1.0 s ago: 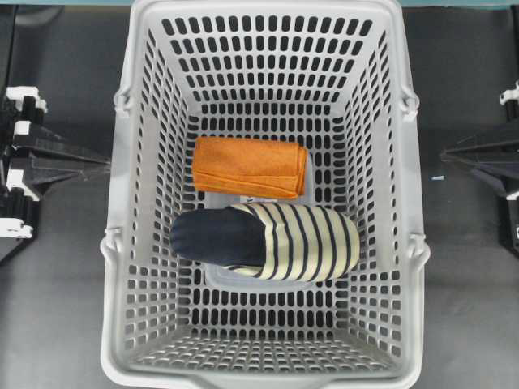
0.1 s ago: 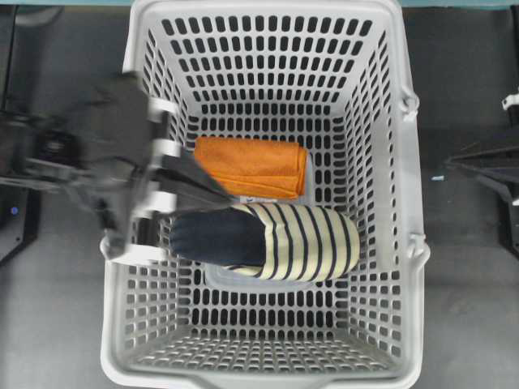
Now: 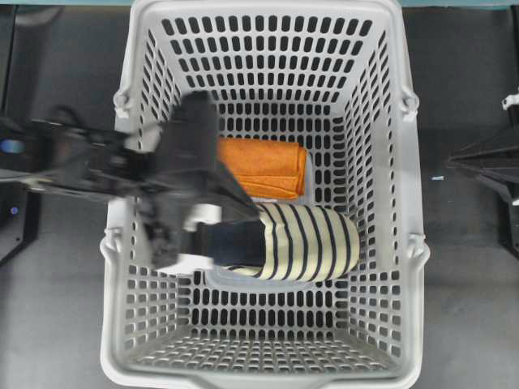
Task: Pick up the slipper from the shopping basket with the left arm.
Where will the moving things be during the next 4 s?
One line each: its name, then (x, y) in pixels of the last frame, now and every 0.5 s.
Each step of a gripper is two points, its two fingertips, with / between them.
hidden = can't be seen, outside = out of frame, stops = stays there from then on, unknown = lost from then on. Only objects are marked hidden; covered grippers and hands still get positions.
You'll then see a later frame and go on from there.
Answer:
striped slipper with navy insole: (264, 241) (264, 242) (262, 244) (258, 245) (276, 227) (287, 215) stops
robot's left gripper: (263, 208)/(262, 215) (288, 209)/(289, 273) (290, 226)/(289, 283) (291, 244)/(290, 253) (322, 219)/(320, 231) (331, 212)/(330, 225) (331, 205)/(331, 217) stops

